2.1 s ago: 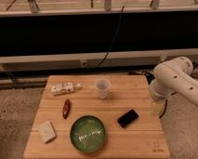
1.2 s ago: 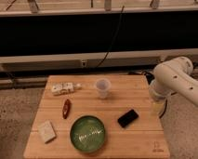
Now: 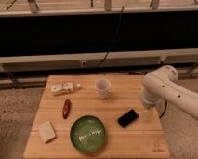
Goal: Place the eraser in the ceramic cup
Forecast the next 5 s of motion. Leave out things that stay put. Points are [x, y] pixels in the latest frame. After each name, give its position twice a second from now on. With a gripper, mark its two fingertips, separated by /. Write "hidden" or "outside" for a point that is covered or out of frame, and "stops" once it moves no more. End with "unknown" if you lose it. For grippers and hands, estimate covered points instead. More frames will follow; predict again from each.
robot's right gripper: [143, 120]/[136, 98] [139, 125]/[132, 103] [137, 126]/[129, 105] [136, 125]/[127, 104] [135, 124]/[125, 104] [134, 122]/[124, 104] [134, 122]/[124, 105] [134, 123]/[123, 106] [134, 124]/[123, 107] [134, 124]/[122, 107] [133, 125]/[122, 108]

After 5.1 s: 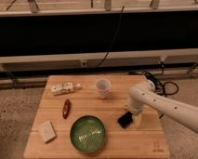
black eraser: [127, 119] [127, 118] [128, 118] [128, 117] [128, 114] [128, 111] [128, 107] [127, 102] [123, 96] [120, 90] [116, 85]
robot's right gripper: [133, 125]/[122, 108] [130, 123]/[123, 112] [127, 118]/[126, 116] [128, 117]/[127, 116] [128, 115]/[128, 114] [129, 111]/[128, 110] [128, 107]/[127, 106] [126, 101]/[125, 100] [122, 95]/[122, 94] [120, 90]/[119, 89] [117, 86]/[116, 85]

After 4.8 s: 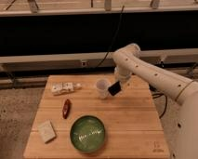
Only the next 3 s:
black eraser: [117, 87] [114, 84] [110, 81] [108, 80] [106, 79] [105, 79] [104, 79]
robot's right gripper: [116, 87]/[115, 86] [113, 84]/[113, 83] [111, 81]/[110, 81] [108, 80]/[107, 79] [106, 79]/[105, 78] [107, 80]/[103, 77] [110, 83]/[100, 74]

